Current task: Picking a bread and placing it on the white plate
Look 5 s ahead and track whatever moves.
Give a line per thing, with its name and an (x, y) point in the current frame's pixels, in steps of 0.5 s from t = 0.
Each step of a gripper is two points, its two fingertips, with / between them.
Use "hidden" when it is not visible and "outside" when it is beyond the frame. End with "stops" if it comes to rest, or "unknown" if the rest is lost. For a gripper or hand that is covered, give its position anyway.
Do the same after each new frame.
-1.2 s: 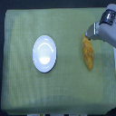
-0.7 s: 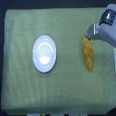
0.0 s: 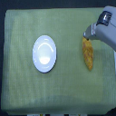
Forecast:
golden oblong bread: (88, 52) (88, 52) (88, 52) (88, 52) (88, 52) (87, 53) (86, 52) (86, 51) (86, 49) (82, 48) (68, 49)
robot gripper: (86, 37)/(101, 38) (82, 38)/(98, 39) (79, 39)/(95, 41) (79, 42)/(94, 43) (79, 44)/(93, 45) (80, 45)/(92, 46) (81, 45)/(91, 45) (81, 43)/(90, 44) (81, 41)/(90, 42) (78, 40)/(87, 40) (63, 40)/(73, 41)

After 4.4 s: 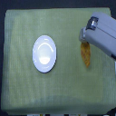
golden oblong bread: (85, 48) (71, 49) (56, 50) (50, 52) (44, 53) (43, 55) (43, 58) (43, 58) stops
robot gripper: (81, 40)/(90, 40) (66, 40)/(75, 41) (52, 40)/(61, 41) (46, 43)/(55, 43) (39, 45)/(49, 45) (37, 46)/(48, 47) (35, 47)/(49, 48) (33, 47)/(49, 48) (32, 44)/(50, 46) (39, 33)/(57, 35) (57, 32)/(75, 34)

